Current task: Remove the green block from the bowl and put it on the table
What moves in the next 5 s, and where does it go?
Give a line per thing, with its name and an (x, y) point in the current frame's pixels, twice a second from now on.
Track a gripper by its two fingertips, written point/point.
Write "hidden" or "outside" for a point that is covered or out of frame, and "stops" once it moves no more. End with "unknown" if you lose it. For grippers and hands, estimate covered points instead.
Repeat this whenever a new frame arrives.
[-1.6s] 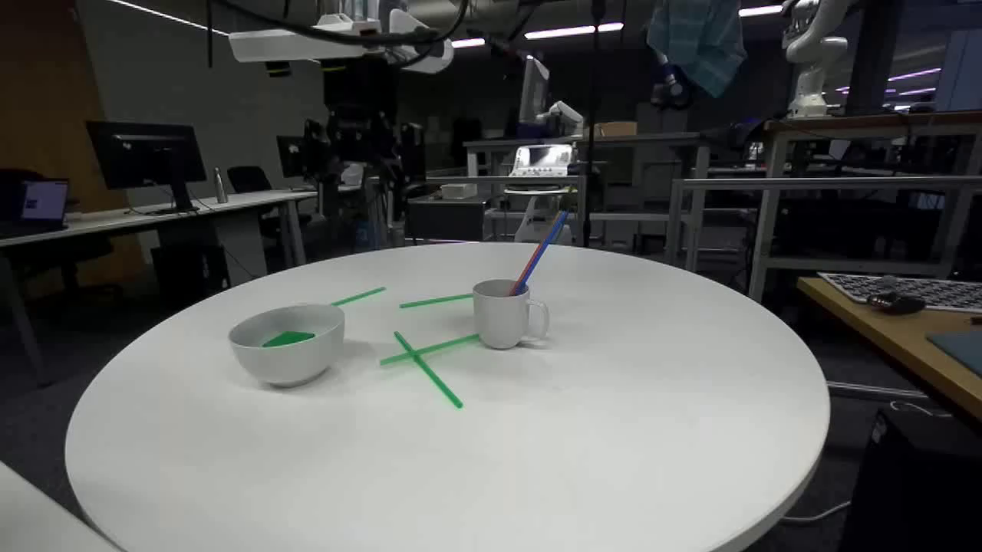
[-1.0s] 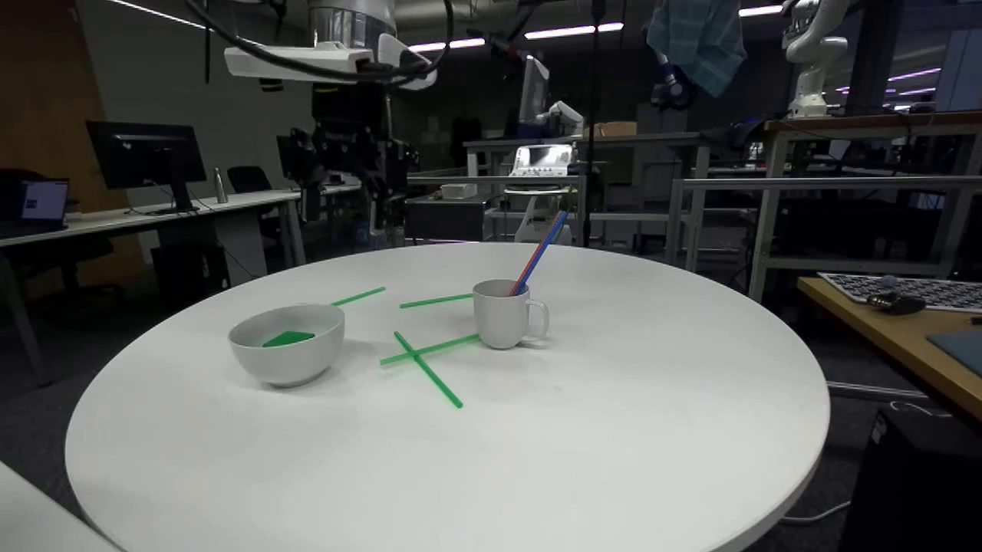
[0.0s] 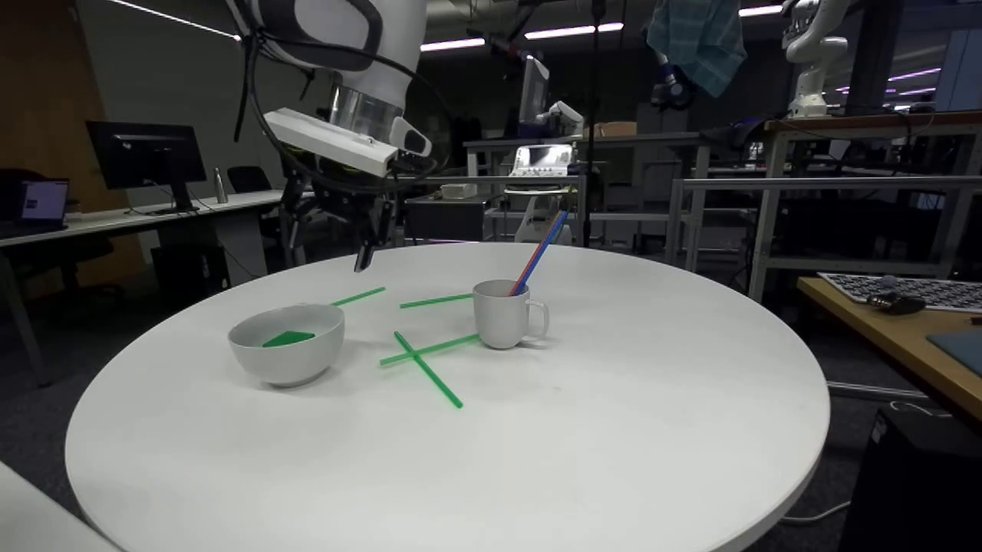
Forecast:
gripper: (358, 272)/(299, 250) (375, 274)/(318, 260) (376, 284)/(323, 279) (332, 291)/(286, 285) (308, 288)/(268, 281) (310, 296)/(272, 287) (311, 313)/(276, 300) (327, 317)/(292, 304) (323, 336)/(288, 320) (317, 341)/(283, 324) (311, 345)/(278, 326)

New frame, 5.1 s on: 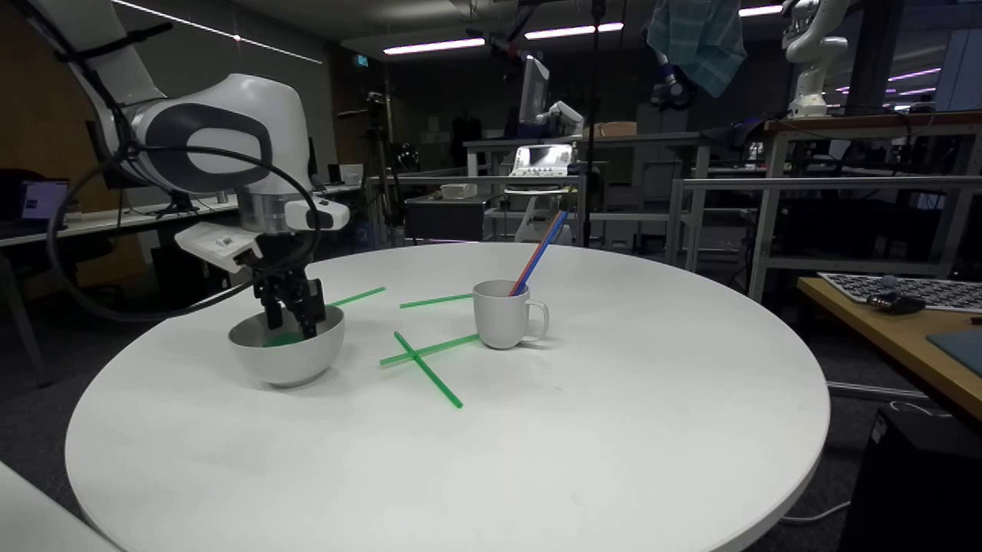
green block: (290, 353) (290, 353) (290, 353) (291, 351) (304, 318) (316, 286) (322, 260) (331, 241) (341, 236) (349, 243) (357, 250)
gripper: (309, 346)/(277, 327) (299, 352)/(269, 331) (291, 356)/(271, 340) (291, 354)/(272, 340) (305, 325)/(284, 315) (318, 290)/(294, 283) (328, 262)/(302, 259) (335, 244)/(309, 242) (351, 231)/(325, 231) (366, 228)/(340, 228) (369, 246)/(343, 246)

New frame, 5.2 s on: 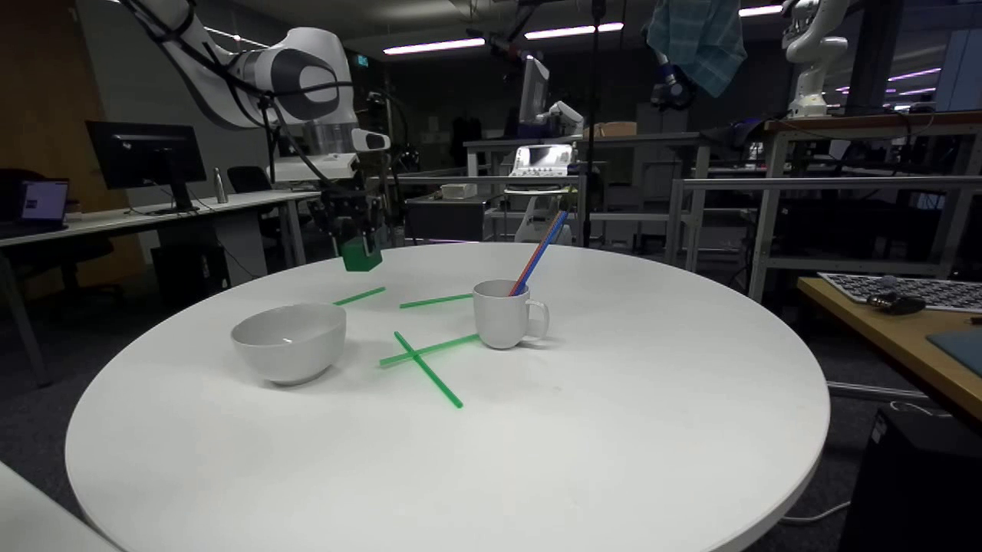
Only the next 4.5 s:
green block: (361, 253) (363, 268) (365, 278) (364, 284) (363, 293) (365, 298) (360, 313) stops
gripper: (370, 253)/(344, 253) (373, 270)/(347, 269) (374, 278)/(348, 277) (373, 283)/(348, 282) (372, 294)/(346, 293) (373, 298)/(348, 297) (383, 293)/(341, 291) (387, 284)/(345, 283) (393, 238)/(352, 239) (392, 212)/(350, 215)

